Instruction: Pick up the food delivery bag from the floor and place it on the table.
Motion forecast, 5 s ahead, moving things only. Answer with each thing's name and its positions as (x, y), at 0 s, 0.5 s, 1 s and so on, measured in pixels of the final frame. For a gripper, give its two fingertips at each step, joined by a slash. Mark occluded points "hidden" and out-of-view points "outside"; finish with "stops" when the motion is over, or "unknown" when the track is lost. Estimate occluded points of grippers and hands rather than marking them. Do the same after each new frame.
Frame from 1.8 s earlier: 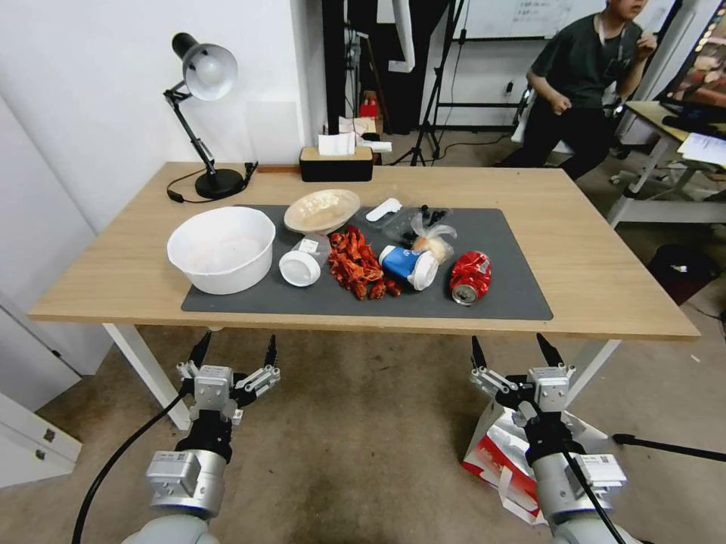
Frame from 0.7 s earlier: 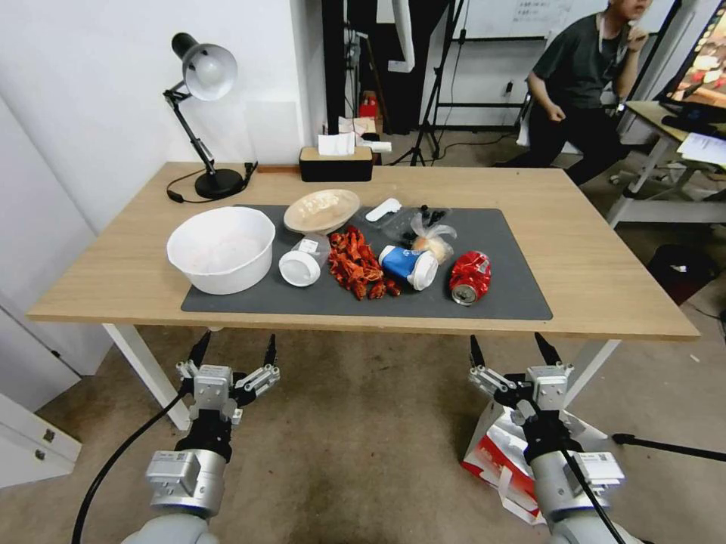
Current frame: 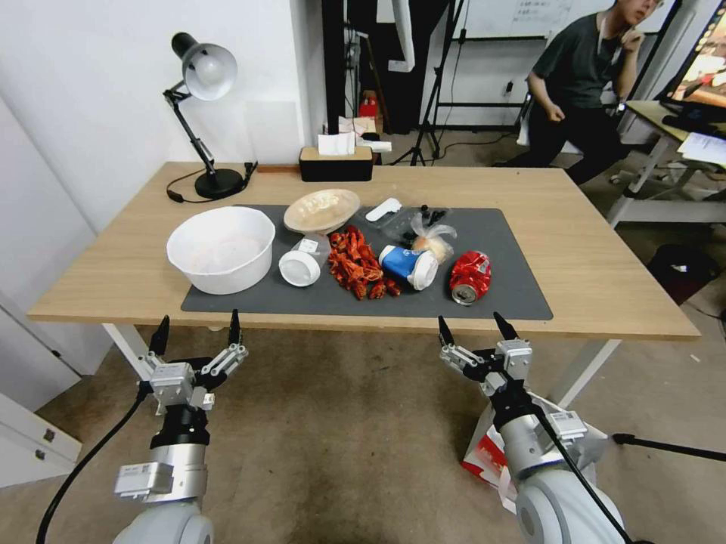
red and white delivery bag: (531, 456) (532, 454) (534, 453) (536, 449) (540, 446) (543, 442) (546, 439) (549, 436) (552, 433) (556, 430) (560, 427)
robot's left gripper: (170, 316)/(236, 310) (181, 319)/(245, 314) (177, 313)/(241, 308) (186, 318)/(250, 316) (194, 326)/(257, 326) (195, 327)/(259, 327) stops

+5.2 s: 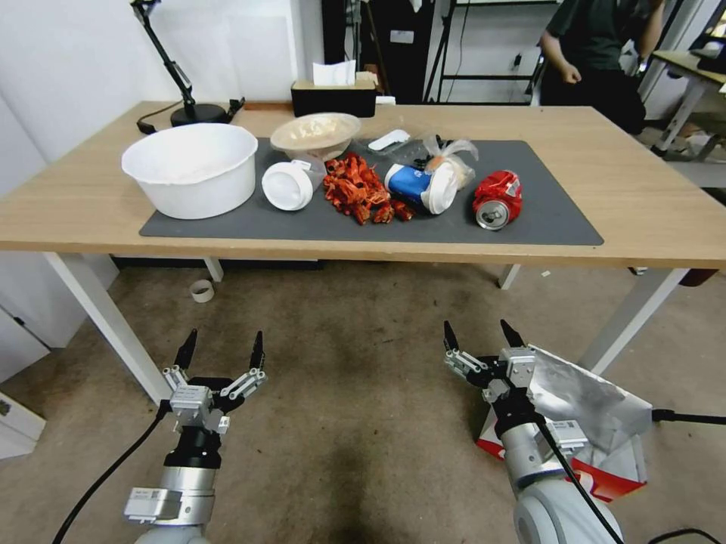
red and white delivery bag: (561, 426) (565, 423) (570, 420) (575, 416) (581, 413) (586, 410) (591, 407) (596, 404) (598, 402) stops
robot's right gripper: (502, 322)/(448, 323) (501, 321)/(447, 322) (502, 321)/(447, 322) (502, 323)/(448, 324) (502, 323)/(448, 325) (503, 324)/(448, 325) (503, 324)/(448, 325) (503, 324)/(449, 325) (503, 326)/(449, 327) (504, 324)/(449, 325) (531, 296)/(473, 308)

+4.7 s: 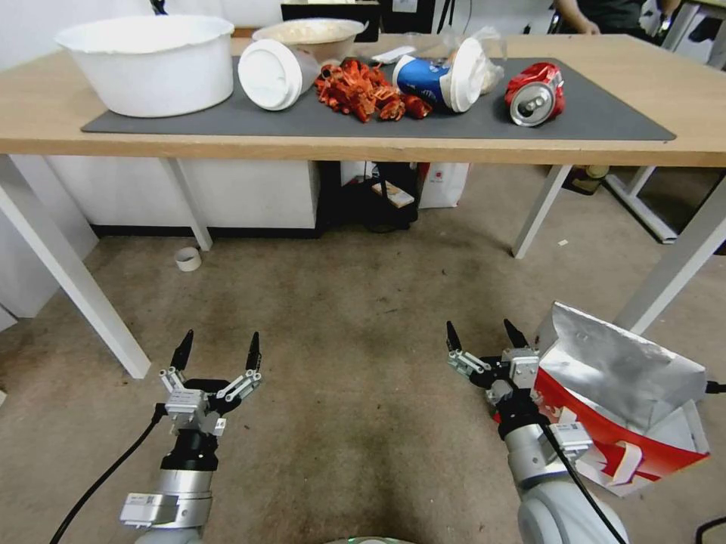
red and white delivery bag: (601, 400) (601, 400) (601, 400) (602, 401) (604, 401) (603, 401) (601, 400) (601, 400) (600, 401) (596, 401) (576, 394)
robot's left gripper: (194, 331)/(257, 333) (187, 328)/(252, 330) (189, 331)/(253, 334) (202, 329)/(264, 332) (208, 326)/(268, 331) (206, 326)/(266, 330) (201, 325)/(261, 328) stops
robot's right gripper: (507, 320)/(451, 322) (556, 277)/(499, 298) (597, 260)/(557, 297) (642, 279)/(613, 320) (658, 303)/(629, 343) (631, 314)/(603, 351) (611, 306)/(585, 342) (602, 312)/(578, 347) (598, 323)/(581, 350) (587, 335)/(582, 343) (581, 332)/(581, 332)

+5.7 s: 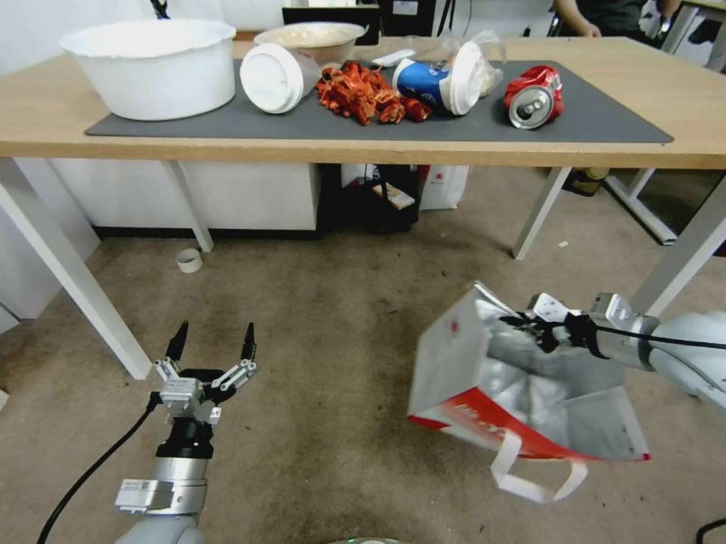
red and white delivery bag: (520, 385) (499, 402) (479, 418) (470, 430) (475, 435) (481, 441) (479, 448) stops
robot's left gripper: (189, 322)/(252, 323) (196, 321)/(259, 323) (200, 320)/(263, 323) (205, 317)/(267, 322) (213, 317)/(274, 323) (216, 317)/(277, 323) (218, 320)/(279, 325) stops
robot's right gripper: (499, 320)/(499, 320) (458, 339)/(458, 339) (447, 350)/(447, 350) (447, 353)/(447, 354) (448, 355)/(448, 356) (445, 363)/(445, 363) (443, 367)/(443, 368) stops

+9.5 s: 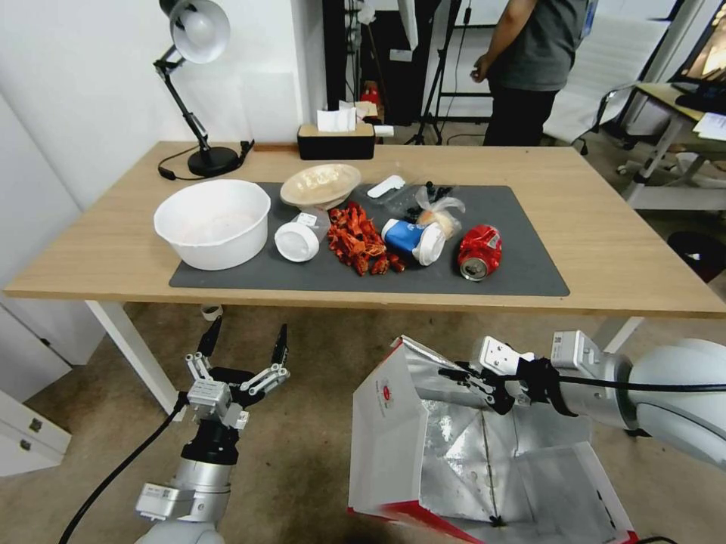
red and white delivery bag: (480, 453) (481, 453) (480, 454) (481, 453) (481, 453) (481, 453) (482, 444) (482, 434) (485, 422) (482, 360) (481, 290)
robot's left gripper: (223, 317)/(285, 325) (223, 316)/(285, 325) (223, 317)/(285, 325) (226, 316)/(288, 326) (220, 318)/(282, 325) (221, 318)/(283, 326) (220, 320)/(282, 327) (217, 322)/(280, 330) (208, 323)/(272, 329) stops
robot's right gripper: (442, 373)/(442, 374) (442, 374)/(442, 374) (442, 374)/(442, 374) (442, 374)/(442, 374) (443, 373)/(442, 374) (443, 374)/(443, 374) (442, 374)/(442, 374) (445, 356)/(445, 356) (447, 329)/(447, 329) (458, 270)/(458, 270) (491, 200)/(491, 200)

